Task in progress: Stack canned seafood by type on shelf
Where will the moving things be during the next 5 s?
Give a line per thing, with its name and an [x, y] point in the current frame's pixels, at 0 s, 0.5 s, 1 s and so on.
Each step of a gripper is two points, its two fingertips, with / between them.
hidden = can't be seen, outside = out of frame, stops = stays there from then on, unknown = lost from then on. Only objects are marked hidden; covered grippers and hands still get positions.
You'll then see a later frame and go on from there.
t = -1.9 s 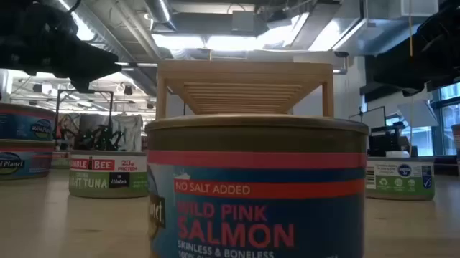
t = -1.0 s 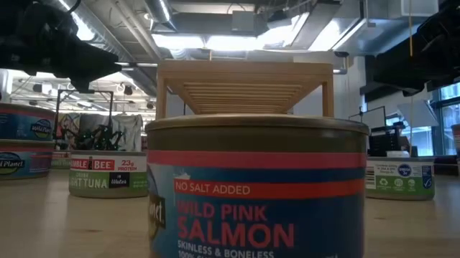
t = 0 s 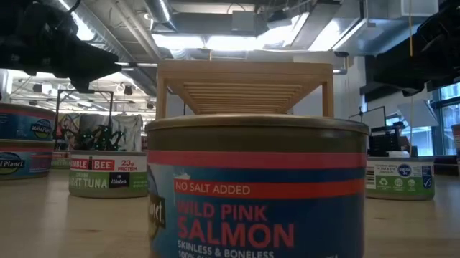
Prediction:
green Bumble Bee tuna can: [113, 174] [113, 174] [113, 174] [113, 174] [113, 174] [113, 174] [113, 174] [113, 174] [121, 173] [128, 173] [136, 172]
robot's left gripper: [122, 67]/[118, 59] [123, 51]/[119, 42] [124, 11]/outside outside outside [96, 65]/[51, 58] [91, 129]/[48, 137] [103, 148]/[68, 161] [111, 163]/[85, 178] [105, 167]/[104, 167] [118, 163]/[118, 163]
robot's right gripper: [382, 72]/[372, 79] [382, 71]/[372, 78] [379, 45]/[370, 57] [380, 28]/[370, 42] [372, 6]/[360, 19] outside [256, 3]/[245, 6] [242, 41]/[229, 39] [242, 73]/[228, 65] [241, 79]/[227, 70] [237, 76]/[224, 68]

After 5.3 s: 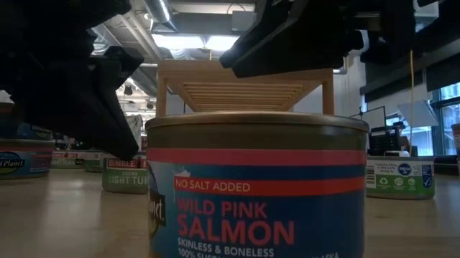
green Bumble Bee tuna can: [140, 172] [145, 169] [160, 158] [180, 152] [185, 147] [186, 138] [170, 84] [159, 30] [180, 8] [192, 17] [208, 50]
robot's left gripper: [131, 161]/[131, 161] [141, 156]/[141, 156] [162, 139]/[162, 139] [191, 121]/[191, 121] [198, 112]/[198, 112] [199, 97]/[195, 94] [154, 3]/outside outside stops
robot's right gripper: [233, 73]/[221, 64] [236, 115]/[210, 85] [227, 164]/[204, 121] [219, 174]/[203, 130] [214, 166]/[203, 135] [203, 146]/[194, 122] [165, 83]/[162, 65] [164, 22]/[164, 10] [185, 1]/outside [197, 19]/[194, 5] [209, 62]/[207, 52]

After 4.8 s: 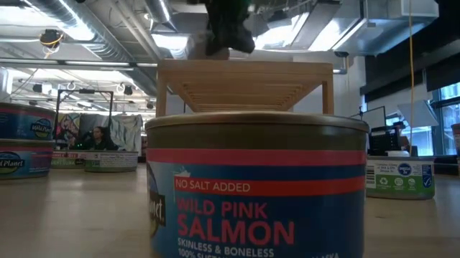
robot's right gripper: [209, 52]/[207, 42] [211, 70]/[209, 60] [207, 73]/[204, 62] [215, 80]/[210, 67] [217, 84]/[210, 72] [218, 78]/[212, 66] [228, 72]/[221, 62] [242, 59]/[232, 51] [278, 13]/[265, 14] outside/[305, 1] outside

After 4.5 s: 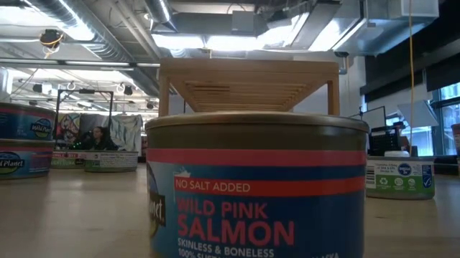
blue Wild Planet salmon can: [257, 195] [257, 195] [257, 195] [257, 195] [257, 195] [257, 195] [239, 188] [236, 180] [248, 172] [261, 158] [271, 150]
robot's left gripper: outside outside outside [158, 101]/[59, 108] [177, 115]/[113, 129] [174, 153]/[139, 171] [164, 171]/[156, 177] [209, 146]/[209, 146] [246, 135]/[246, 135] [272, 106]/[272, 106] [278, 106]/[278, 106]
robot's right gripper: outside/[305, 1] outside outside/[354, 7] [453, 40]/[337, 56] [442, 168]/[334, 132] [420, 157]/[323, 123] [411, 155]/[320, 122] [360, 117]/[287, 84] [347, 178]/[282, 126] [311, 162]/[270, 113] [308, 159]/[270, 111]

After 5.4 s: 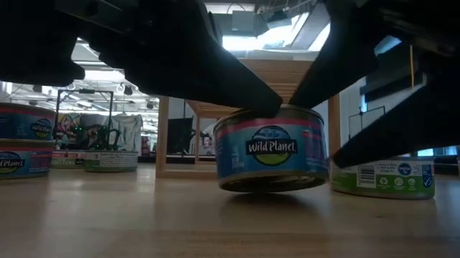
blue Wild Planet salmon can: [271, 149] [275, 148] [279, 146] [281, 144] [271, 120] [264, 62] [281, 3] [279, 14] hidden hidden hidden
robot's left gripper: [280, 105]/[280, 105] [284, 105]/[284, 105] [291, 97]/[291, 97] [294, 91]/[294, 91] [292, 70]/[297, 63] outside outside outside stops
robot's right gripper: [327, 158]/[288, 110] [332, 165]/[293, 117] [321, 182]/[291, 130] [300, 173]/[279, 126] [292, 157]/[275, 123] [287, 88]/[271, 61] outside [283, 38]/[279, 26] [270, 61]/[265, 51] [269, 78]/[264, 68] [268, 79]/[263, 69]

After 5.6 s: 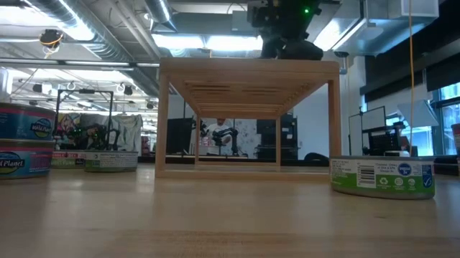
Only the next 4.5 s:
robot's left gripper: outside outside outside outside outside outside [360, 56]/[373, 57] [364, 110]/[375, 120] [364, 120]/[373, 131] [368, 118]/[376, 128]
robot's right gripper: [271, 84]/[261, 71] [276, 73]/[266, 62] [284, 70]/[272, 61] [285, 27]/[273, 21] outside [404, 7]/[374, 8] [407, 55]/[378, 51] [414, 67]/[382, 65] [412, 63]/[380, 63] [417, 64]/[382, 64]

